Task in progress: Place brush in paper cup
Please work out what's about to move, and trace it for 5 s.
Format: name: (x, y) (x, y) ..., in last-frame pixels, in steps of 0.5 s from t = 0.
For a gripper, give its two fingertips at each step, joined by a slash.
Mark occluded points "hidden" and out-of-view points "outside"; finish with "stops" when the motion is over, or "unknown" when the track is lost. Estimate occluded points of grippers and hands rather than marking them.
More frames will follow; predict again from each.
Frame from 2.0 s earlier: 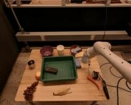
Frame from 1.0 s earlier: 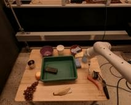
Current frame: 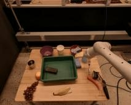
robot's right gripper: (86, 58)/(75, 56) (87, 58)/(76, 56) (94, 57)/(81, 56) (97, 58)/(84, 59) (111, 68)/(98, 70) (114, 77)/(101, 79) (114, 77)/(101, 79) (112, 78)/(99, 80) (111, 80)/(98, 81) (110, 80)/(97, 82) (108, 80)/(96, 81)

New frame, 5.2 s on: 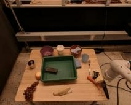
black-handled dish brush: (102, 84) (102, 84) (102, 84) (102, 84) (102, 84) (100, 83) (99, 83) (100, 81) (101, 79) (97, 77) (96, 76)
robot's right gripper: (108, 80)/(96, 81) (108, 80)/(96, 81) (106, 81)/(98, 81) (106, 80)/(98, 81) (106, 81)/(98, 81) (103, 81)/(99, 81) (100, 81)/(100, 81) (101, 80)/(100, 80) (102, 77)/(102, 77) (99, 76)/(98, 76) (99, 76)/(98, 76)

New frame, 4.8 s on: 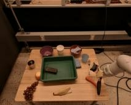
black-handled dish brush: (97, 77) (94, 73) (85, 60) (78, 51) (77, 50) (77, 50) (75, 46) (71, 44) (69, 48) (68, 49) (66, 50)
robot's right gripper: (99, 76)/(98, 76) (97, 73)/(96, 73) (87, 59)/(86, 59) (79, 49)/(78, 49) (78, 48)/(78, 48) (78, 49)/(78, 48) (76, 45)/(76, 45) (72, 42)/(71, 43) (69, 47)/(69, 47) (69, 47)/(68, 47) (66, 48)/(66, 48)

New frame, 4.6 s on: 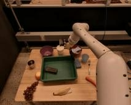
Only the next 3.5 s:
black-handled dish brush: (67, 49) (66, 50) (65, 51) (65, 51) (65, 51) (64, 51) (64, 52) (64, 52)
robot's right gripper: (68, 47)/(68, 48) (66, 48)/(65, 48) (65, 50)/(65, 50) (66, 50)/(65, 51) (66, 50)/(65, 51) (66, 50)/(65, 50) (66, 51)/(65, 51) (66, 51)/(65, 52)

